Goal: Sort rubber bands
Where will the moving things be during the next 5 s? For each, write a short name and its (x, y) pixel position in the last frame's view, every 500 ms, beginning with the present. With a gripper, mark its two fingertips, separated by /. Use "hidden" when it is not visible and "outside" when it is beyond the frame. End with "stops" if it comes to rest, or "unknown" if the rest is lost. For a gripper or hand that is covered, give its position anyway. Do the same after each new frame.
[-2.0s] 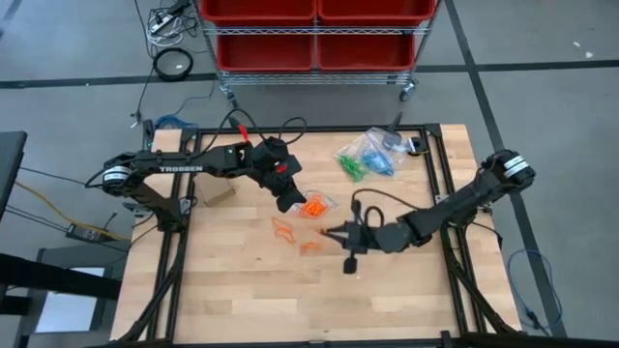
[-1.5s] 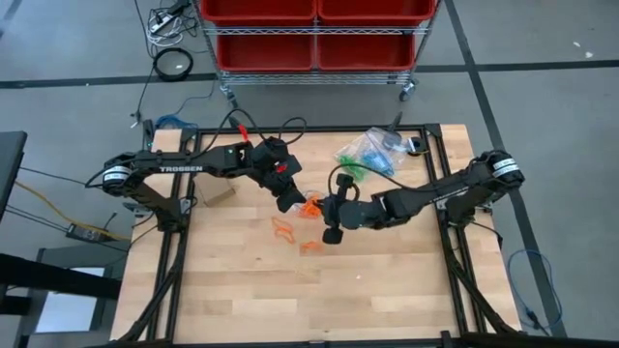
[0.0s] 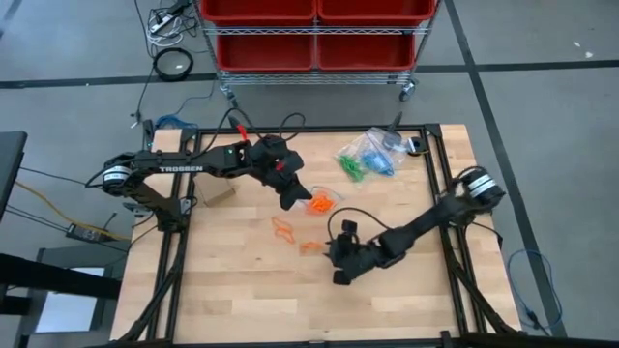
orange rubber band: (309, 247) (308, 249) (310, 252) (316, 235) (323, 213) (326, 200) (325, 202) (324, 200) stops
robot's right gripper: (325, 253)/(326, 245) (316, 250)/(316, 248) (316, 256)/(316, 256) (325, 212)/(325, 212) (331, 202)/(331, 202) (334, 203)/(336, 199) (331, 239)/(333, 227) (306, 249)/(308, 239) (286, 249)/(288, 241) (294, 240)/(294, 240) (288, 249)/(290, 240)

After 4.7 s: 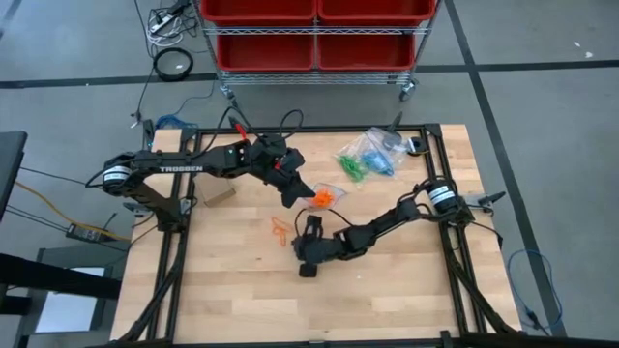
orange rubber band: (280, 236) (280, 235) (280, 233) (286, 240) (296, 245) (310, 229) (327, 206) (332, 199) stops
robot's right gripper: (293, 242)/(293, 242) (287, 247)/(291, 233) (285, 242)/(289, 231) (290, 241)/(290, 241) (301, 248)/(301, 248) (316, 222)/(316, 222) (334, 204)/(334, 204) (342, 196)/(342, 196) (338, 201)/(339, 200) (337, 206)/(342, 194) (347, 225)/(352, 213)

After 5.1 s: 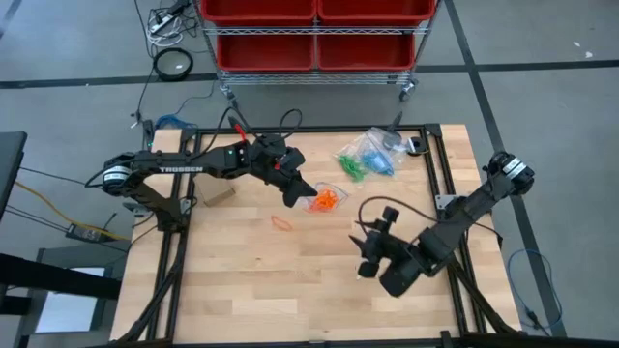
orange rubber band: (281, 223) (281, 223) (281, 223) (279, 222) (279, 222) (287, 230) (296, 237) (305, 248) (321, 242) (339, 208) (339, 197)
robot's right gripper: (350, 233)/(355, 221) (321, 257)/(323, 246) (293, 241)/(296, 232) (288, 232)/(292, 223) (288, 232)/(292, 224) (288, 225)/(291, 219) (293, 229)/(293, 229) (303, 251)/(303, 251) (318, 237)/(318, 237) (341, 202)/(341, 202) (346, 194)/(346, 194)

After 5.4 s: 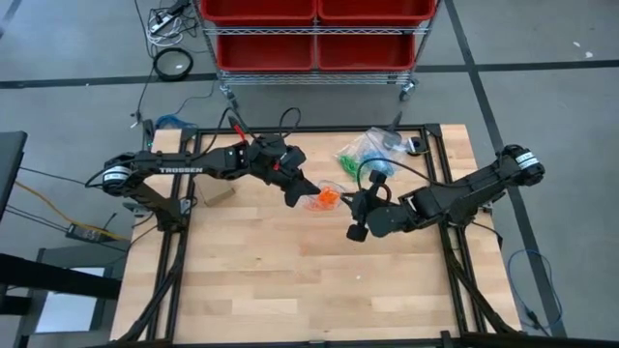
clear zip bag of orange rubber bands: (325, 196) (327, 197) (317, 207) (317, 213) stops
orange rubber band: (327, 197) (329, 198) (316, 209) (317, 216) (318, 216) (317, 216) (317, 219) (318, 215) stops
orange rubber band: (328, 197) (330, 198) (318, 209) (319, 216) (319, 216) (318, 216) (318, 219) (319, 215) stops
orange rubber band: (328, 196) (330, 197) (318, 208) (319, 215) stops
orange rubber band: (335, 197) (332, 198) (319, 209) (320, 215) stops
robot's left gripper: (320, 192)/(320, 192) (320, 192)/(320, 193) (311, 201)/(312, 202) (311, 209)/(311, 209) (313, 208)/(313, 209) (312, 209)/(312, 209) (312, 210)/(313, 210) (317, 206)/(317, 207) (325, 197)/(325, 198) stops
robot's right gripper: (342, 198)/(343, 196) (337, 204)/(342, 192) (352, 216)/(357, 205) (350, 218)/(354, 208) (335, 217)/(338, 207) (333, 214)/(333, 214) (333, 221)/(333, 221) stops

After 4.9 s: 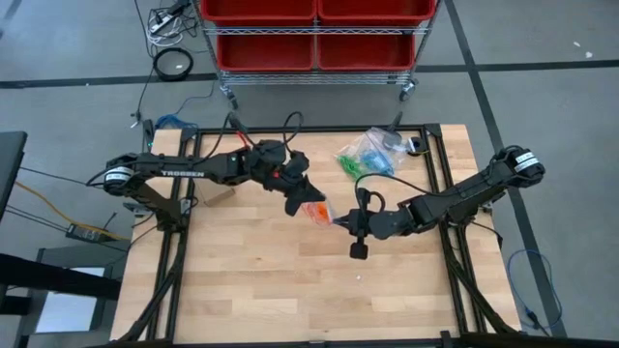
clear zip bag of orange rubber bands: (318, 212) (322, 230) (322, 231) (317, 227) (312, 223) (311, 223) (311, 221) (312, 224) (315, 240) (316, 251) (314, 257)
orange rubber band: (319, 210) (324, 232) (323, 232) (320, 231) (317, 229) (315, 228) (313, 225) (313, 227) (319, 241) (322, 252) (318, 259)
orange rubber band: (320, 210) (326, 232) (325, 232) (322, 231) (318, 229) (316, 228) (314, 225) (314, 227) (320, 241) (323, 252) (319, 259)
orange rubber band: (320, 211) (326, 232) (325, 232) (322, 230) (318, 228) (316, 227) (314, 225) (315, 227) (320, 240) (323, 251) (319, 258)
orange rubber band: (320, 213) (327, 234) (327, 234) (323, 232) (319, 230) (317, 229) (316, 227) (316, 228) (321, 242) (323, 252) (319, 259)
robot's left gripper: (325, 197)/(325, 198) (311, 203)/(311, 214) (299, 197)/(298, 215) (285, 196)/(286, 212) (278, 206)/(280, 221) (286, 208)/(288, 222) (295, 213)/(296, 223) (295, 222)/(295, 224) (293, 240)/(293, 240) (290, 252)/(290, 252) (289, 256)/(289, 256)
robot's right gripper: (333, 222)/(333, 222) (335, 228)/(335, 228) (337, 231)/(337, 231) (331, 226)/(331, 226) (326, 220)/(326, 220) (324, 220)/(324, 220) (323, 220)/(323, 220) (325, 222)/(325, 222) (331, 232)/(331, 232) (335, 243)/(335, 243) (336, 241)/(336, 238)

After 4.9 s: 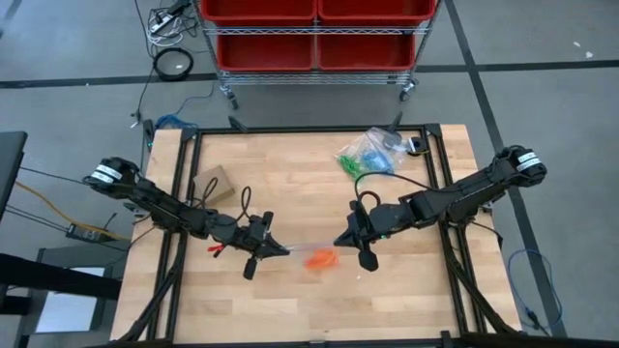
clear zip bag of orange rubber bands: (316, 256) (308, 260) (297, 258) (288, 256) (289, 256) (292, 252) (294, 249) (292, 249) (290, 250) stops
orange rubber band: (321, 258) (310, 262) (296, 260) (287, 259) (288, 259) (292, 254) (294, 250) (292, 250) (289, 252) stops
orange rubber band: (322, 258) (311, 262) (297, 260) (288, 259) (289, 259) (293, 254) (295, 250) (293, 250) (290, 252) stops
orange rubber band: (322, 257) (311, 261) (297, 259) (288, 258) (289, 258) (293, 254) (295, 250) (293, 250) (290, 252) stops
orange rubber band: (322, 258) (311, 262) (297, 260) (288, 259) (289, 259) (293, 254) (295, 250) (293, 250) (290, 252) stops
robot's left gripper: (289, 254)/(289, 254) (290, 259)/(290, 259) (294, 250)/(294, 250) (282, 250)/(282, 250) (286, 248)/(286, 248) (286, 248)/(286, 248) (280, 243)/(280, 243) (277, 243)/(277, 243) (277, 243)/(277, 243) (281, 245)/(281, 245) (284, 246)/(284, 246)
robot's right gripper: (335, 245)/(335, 244) (330, 245)/(329, 234) (309, 247)/(308, 235) (296, 249)/(293, 237) (289, 251)/(286, 241) (288, 248)/(288, 247) (306, 246)/(306, 246) (329, 246)/(329, 246) (319, 239)/(318, 233) (292, 246)/(290, 228) (287, 248)/(286, 238)

